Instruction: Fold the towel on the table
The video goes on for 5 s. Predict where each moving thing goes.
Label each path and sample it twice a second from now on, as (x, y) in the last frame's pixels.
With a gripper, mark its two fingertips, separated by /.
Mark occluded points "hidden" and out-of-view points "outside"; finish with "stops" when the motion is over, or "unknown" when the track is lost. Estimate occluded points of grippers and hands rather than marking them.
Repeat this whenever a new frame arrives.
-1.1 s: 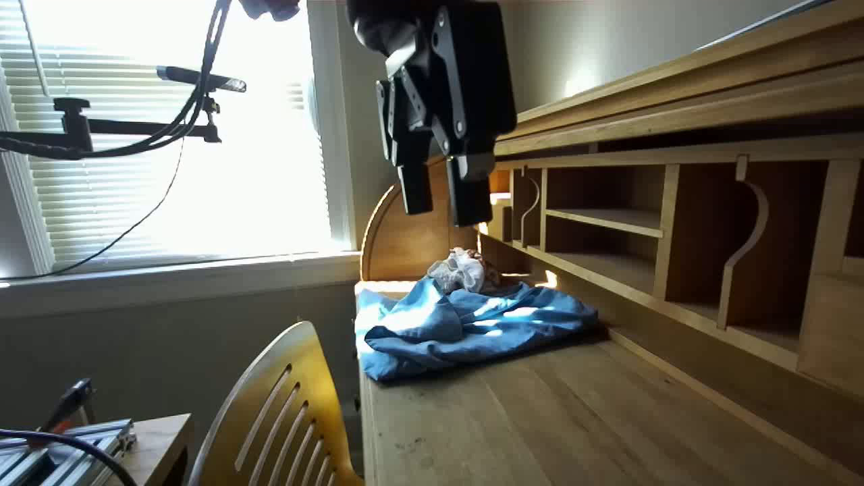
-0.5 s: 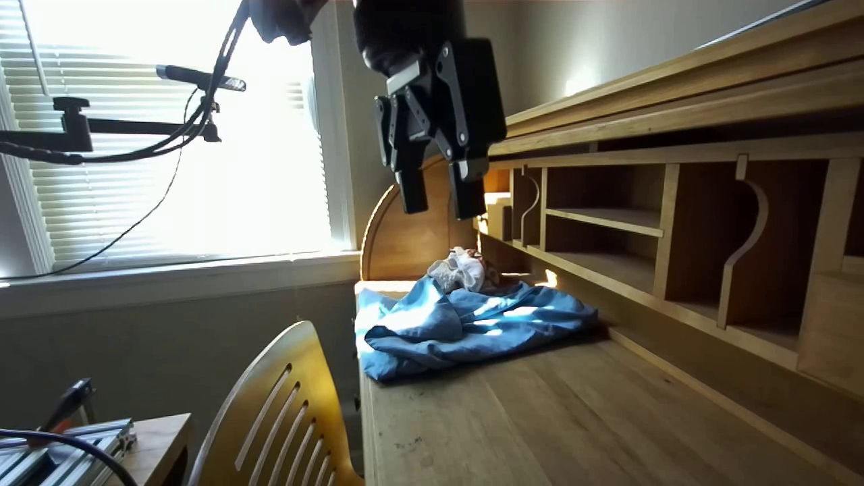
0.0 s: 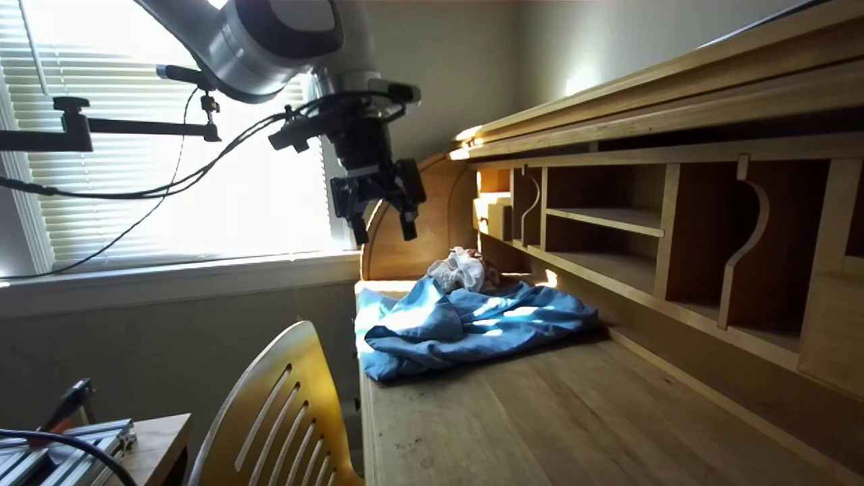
blue towel: (462, 327) (462, 327) (462, 327) (462, 327) (462, 327) (462, 327) (462, 327) (462, 327) (465, 327) (457, 326) (437, 325)
gripper: (412, 238)/(368, 243) (404, 266)/(360, 281) (393, 277)/(353, 295) (393, 280)/(353, 298) (388, 288)/(351, 309) (385, 305)/(348, 326) (389, 309)/(353, 331) (395, 312)/(363, 334) (391, 324)/(378, 333) (384, 330)/(383, 331) (350, 326)/(348, 327)

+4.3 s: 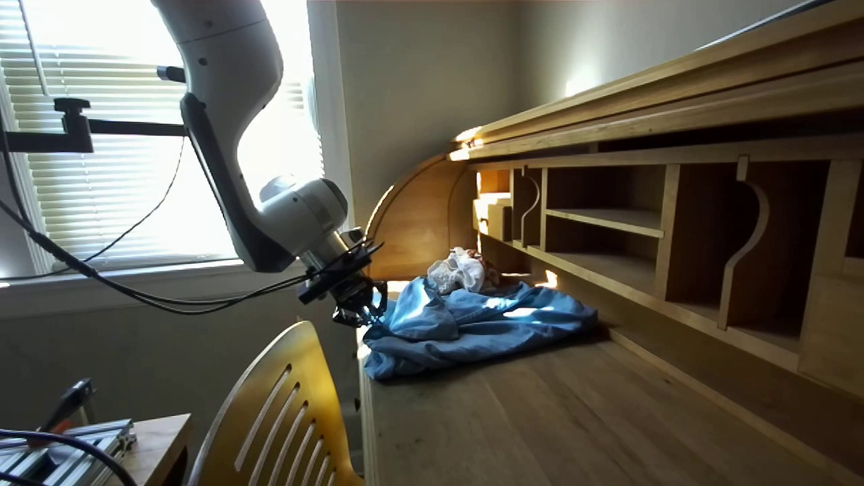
blue towel: (467, 327) (446, 326) (426, 325) (419, 322) (441, 315) (464, 310) (486, 314) (499, 319) (505, 324) (510, 328) (510, 330)
gripper: (386, 331)/(383, 333) (368, 325)/(366, 326) (338, 321)/(336, 322) (355, 288)/(354, 289) (399, 252)/(398, 253) (464, 246)/(463, 247) (477, 257)/(475, 258) (495, 255)/(494, 256) (500, 270)/(500, 271) (500, 283)/(499, 284) (498, 289)/(497, 293)

